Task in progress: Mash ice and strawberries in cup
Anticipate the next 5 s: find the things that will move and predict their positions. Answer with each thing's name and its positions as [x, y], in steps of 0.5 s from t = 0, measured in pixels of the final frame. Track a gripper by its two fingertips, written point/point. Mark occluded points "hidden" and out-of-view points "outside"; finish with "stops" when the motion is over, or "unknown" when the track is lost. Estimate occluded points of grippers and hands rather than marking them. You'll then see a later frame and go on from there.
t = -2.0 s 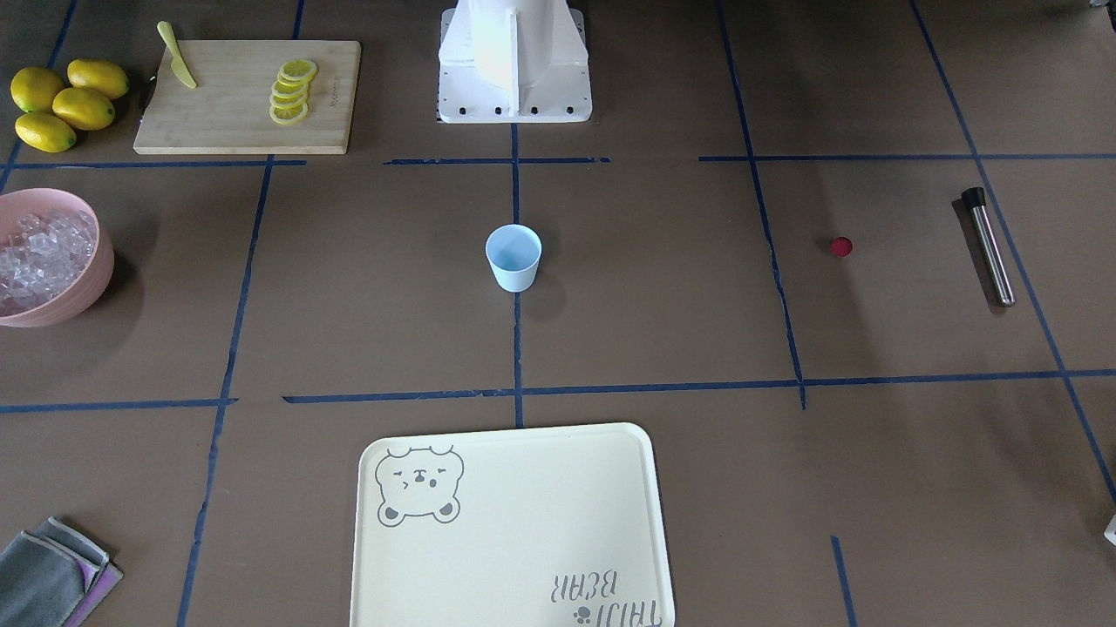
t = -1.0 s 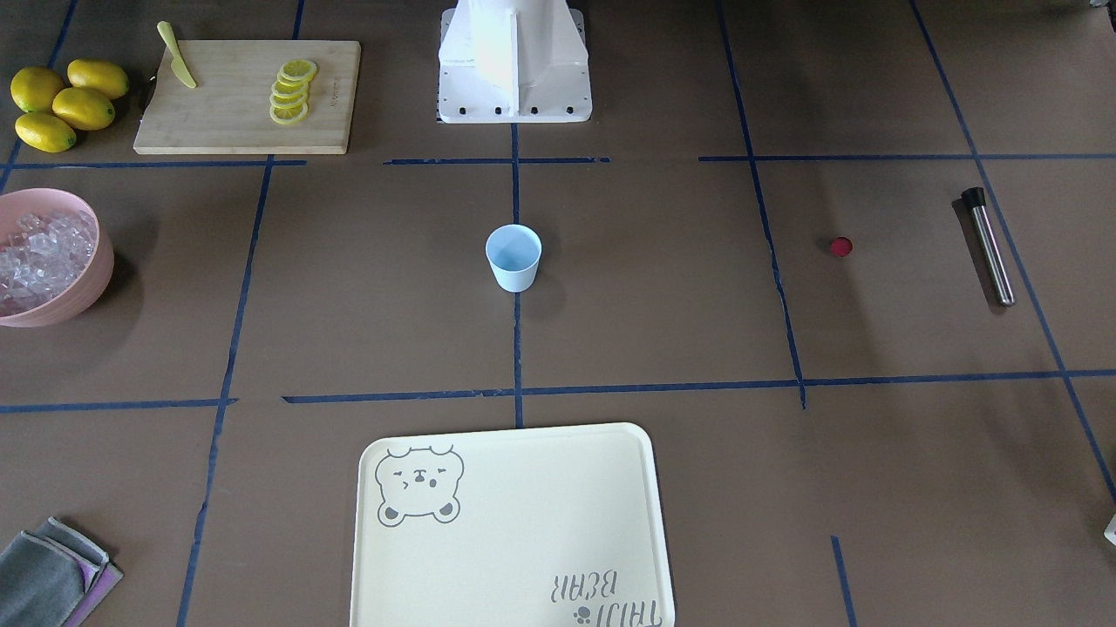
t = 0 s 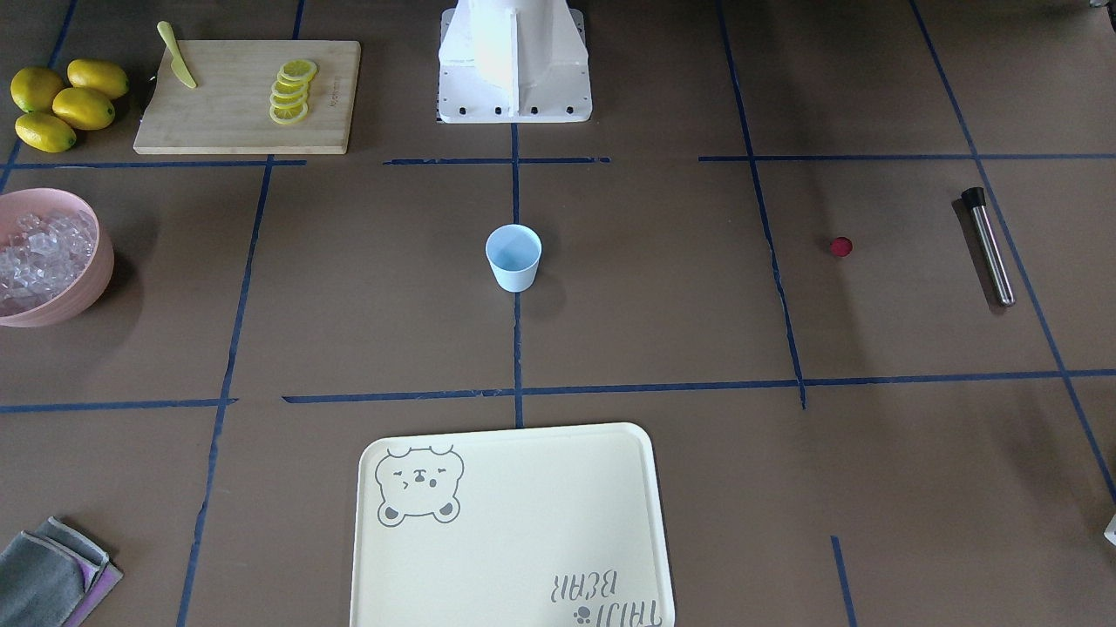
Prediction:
robot's right gripper: outside outside outside outside [36, 199]/outside [56, 221]/outside [73, 234]/[9, 234] [70, 236]/[7, 239] [65, 238]/[12, 240] [68, 239]/[17, 240] [69, 241]/[22, 243]

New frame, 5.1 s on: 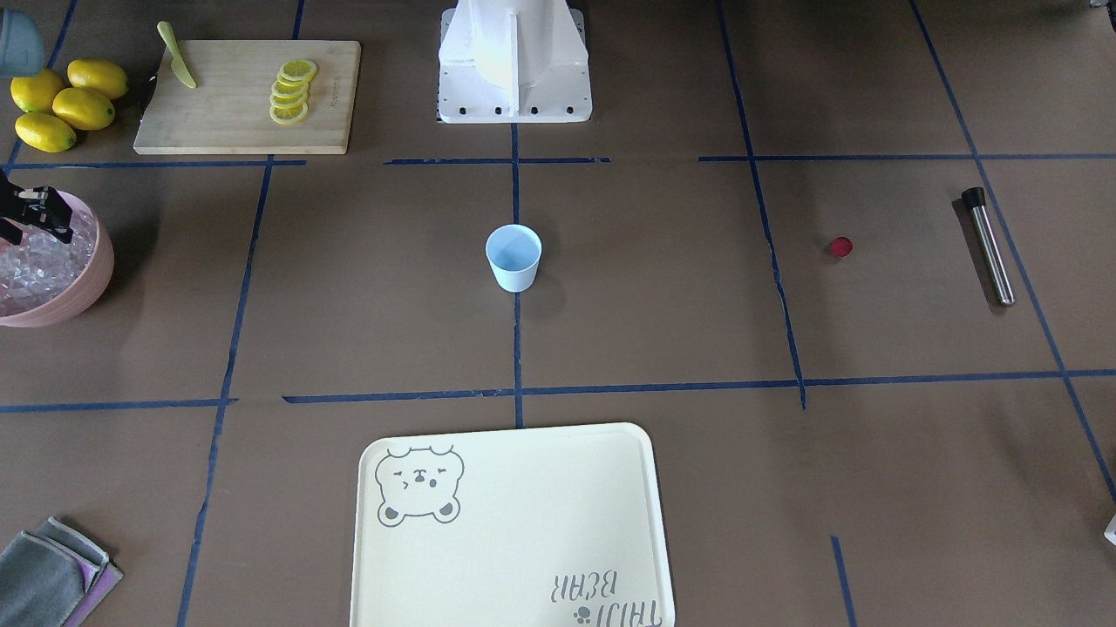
clear ice cube: [44, 246] [44, 246] [44, 246] [43, 240] [81, 233] [192, 232] [299, 232] [401, 235] [504, 237] hidden hidden
robot's right gripper: [69, 242]/[23, 243] [68, 243]/[23, 244] [66, 244]/[29, 245] [60, 241]/[44, 242] [54, 225]/[37, 226] [131, 233]/[113, 236] [350, 225]/[332, 227] [504, 229]/[488, 230] [526, 230]/[510, 230] [525, 231]/[509, 232] [536, 232]/[502, 234]

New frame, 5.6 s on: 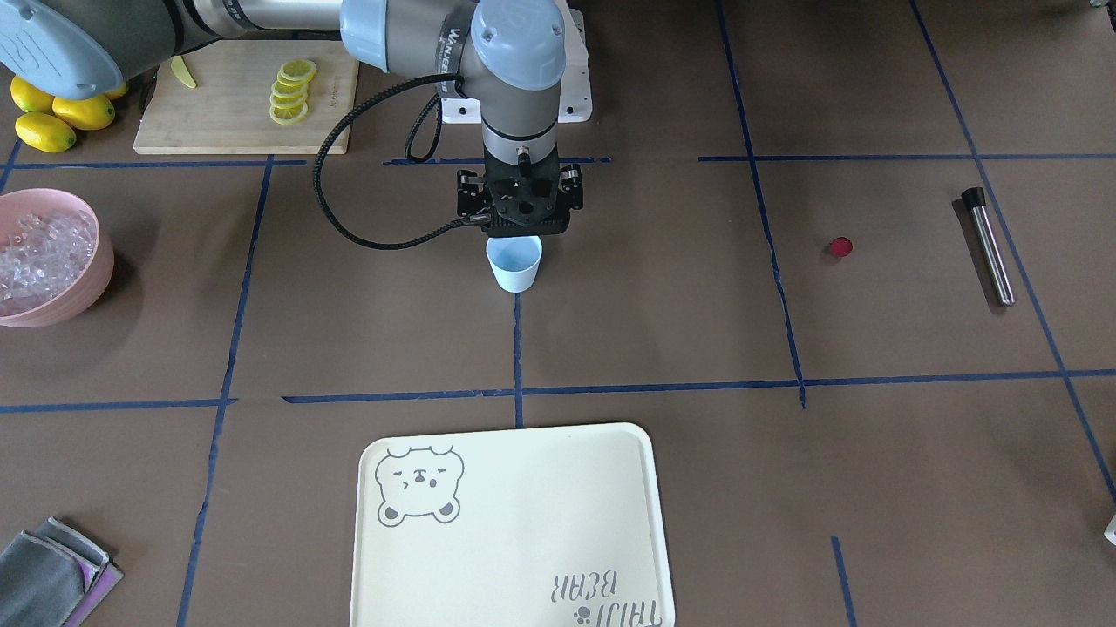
robot's right gripper: [546, 222]/[479, 226] [435, 216]/[360, 220] [262, 210]/[178, 215] [81, 198]/outside [12, 195]/outside [5, 215]/outside [4, 242]/outside [22, 244]/outside [26, 248]/outside [22, 253]/outside [21, 257]/outside

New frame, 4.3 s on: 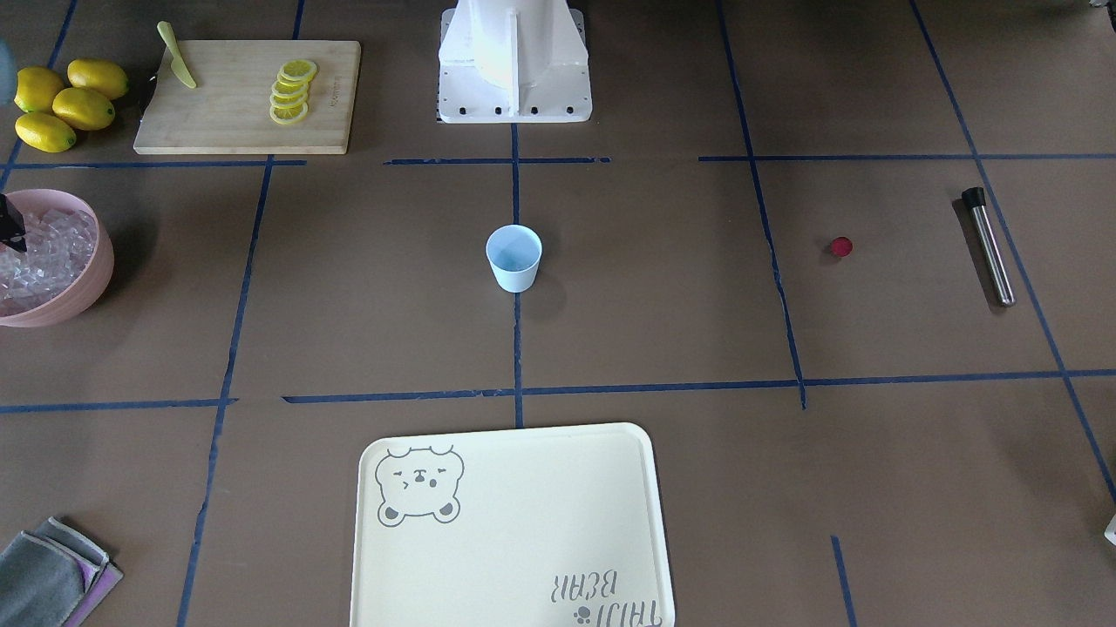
clear ice cube: [7, 261] [7, 261] [7, 261] hidden hidden hidden hidden hidden [412, 252] [456, 248] [499, 244]
robot's right gripper: [23, 251]/outside [22, 257]/outside [21, 257]/outside [17, 259]/outside [15, 253]/outside outside [72, 240]/[52, 245] [276, 255]/[259, 259] [431, 244]/[414, 246] [516, 235]/[501, 235] [523, 237]/[508, 238]

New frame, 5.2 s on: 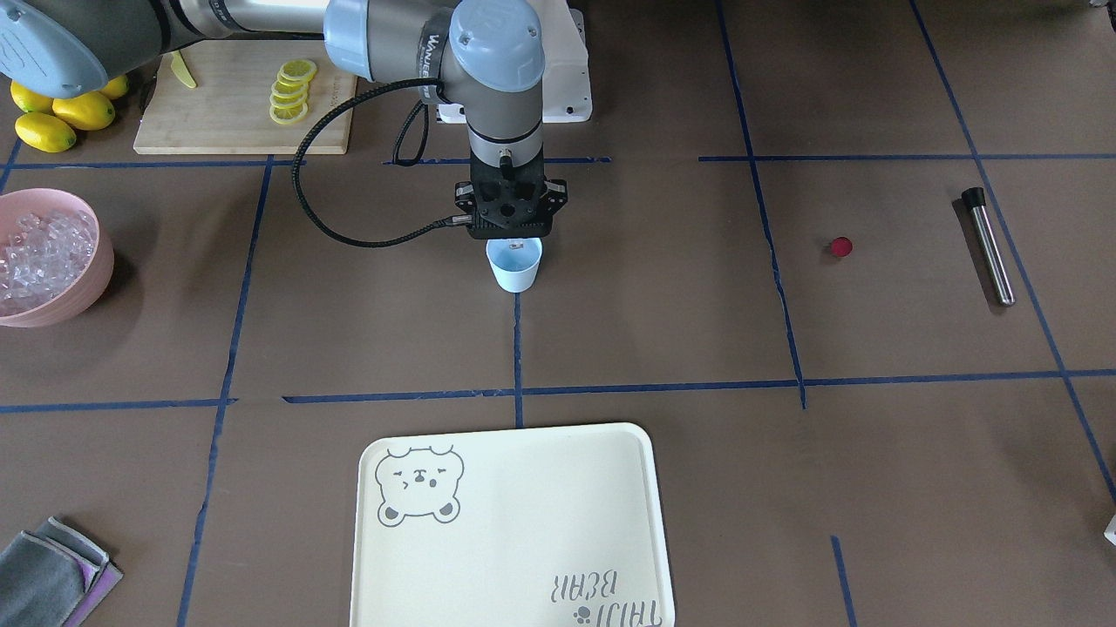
robot's right gripper: [523, 238]/[507, 239] [526, 239]/[505, 239] [543, 235]/[486, 237] [528, 233]/[460, 234] [383, 199]/[308, 205] [184, 179]/[100, 191] [26, 212]/outside [38, 258]/outside [64, 264]/outside [58, 264]/outside [57, 270]/[6, 276]

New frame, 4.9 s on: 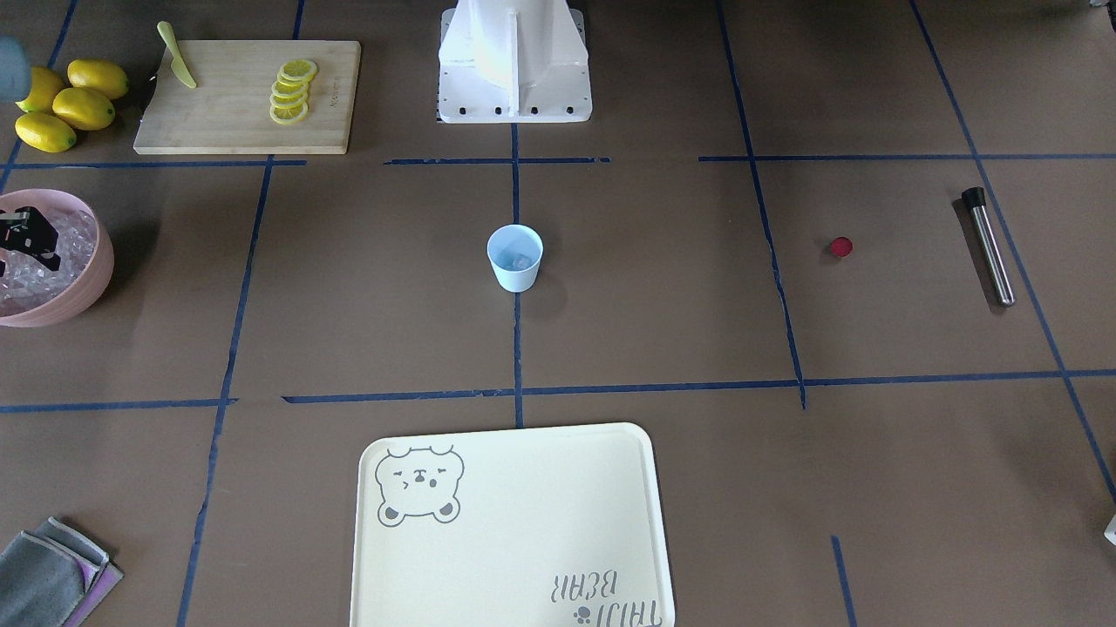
clear ice cube: [24, 277] [24, 277] [24, 277] [23, 276] [22, 274] [42, 256] [114, 243] [270, 236] [426, 229] [501, 231] [516, 239]
robot's right gripper: [57, 269]/[5, 275] [57, 273]/[8, 279] [56, 274]/[9, 279] [49, 275]/[15, 278] [34, 273]/[17, 275] [25, 246]/[7, 248] [118, 249]/[100, 251] [328, 230]/[311, 233] [471, 216]/[456, 217] [518, 231]/[502, 232] [527, 237]/[511, 238]

